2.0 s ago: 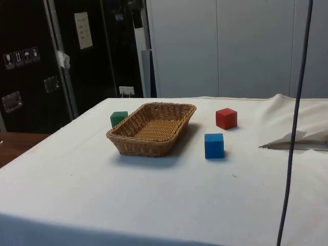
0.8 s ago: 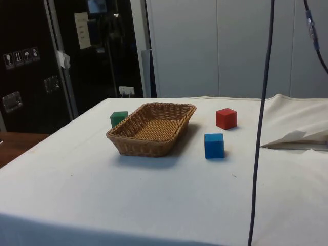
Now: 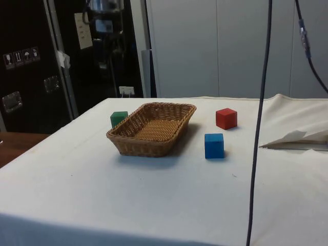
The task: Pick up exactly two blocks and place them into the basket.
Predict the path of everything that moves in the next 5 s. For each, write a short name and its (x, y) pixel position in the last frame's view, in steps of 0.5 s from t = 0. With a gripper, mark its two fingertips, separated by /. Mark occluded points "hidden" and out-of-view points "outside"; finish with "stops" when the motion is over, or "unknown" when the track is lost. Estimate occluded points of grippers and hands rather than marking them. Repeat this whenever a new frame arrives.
green cube: (119, 120) (119, 120) (119, 120) (119, 120) (119, 120) (119, 119) (117, 116) (114, 107) (110, 93) (110, 83) (111, 79)
robot gripper: (104, 73)/(118, 68) (105, 90)/(117, 82) (107, 103)/(117, 94) (109, 111)/(119, 101) (111, 120)/(119, 109) (111, 122)/(119, 112) (111, 119)/(118, 110) (107, 109)/(116, 102) (103, 95)/(113, 89) (102, 83)/(113, 78) (103, 79)/(115, 74)

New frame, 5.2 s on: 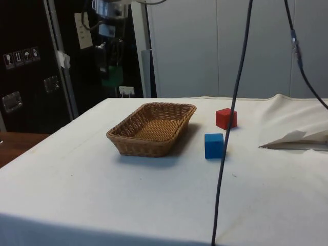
green cube: (112, 77) (119, 83) (129, 92) (139, 104) (147, 121) (151, 128) stops
robot gripper: (104, 77)/(115, 73) (111, 84)/(122, 79) (121, 94)/(132, 88) (131, 106)/(142, 100) (139, 124)/(150, 116) (142, 130)/(153, 122) (141, 131)/(156, 120) (141, 122)/(158, 111) (149, 106)/(165, 98) (158, 97)/(172, 91) (166, 99)/(178, 93)

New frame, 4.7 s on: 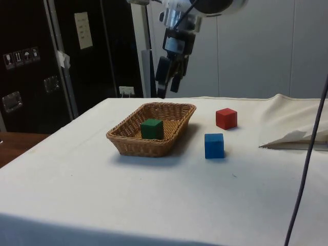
robot gripper: (160, 96)/(174, 91) (170, 101)/(181, 94) (186, 108)/(193, 99) (203, 115)/(207, 105) (210, 123)/(212, 111) (211, 130)/(212, 118) (211, 138)/(213, 125) (213, 140)/(214, 127) (215, 151)/(215, 137) (212, 155)/(213, 140) (208, 153)/(210, 138)

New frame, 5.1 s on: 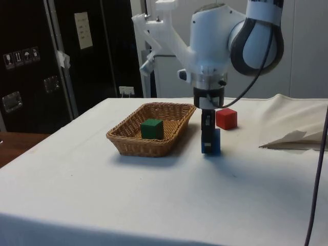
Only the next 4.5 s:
blue cube: (211, 141) (208, 124) (195, 100) (181, 89) (174, 97) (167, 106) (167, 111) (168, 117) stops
robot gripper: (208, 152)/(209, 137) (204, 134)/(206, 120) (192, 109)/(194, 97) (177, 96)/(181, 86) (169, 104)/(174, 94) (161, 112)/(167, 102) (160, 116)/(166, 105) (159, 120)/(166, 108) (152, 110)/(159, 100) (143, 97)/(153, 88)

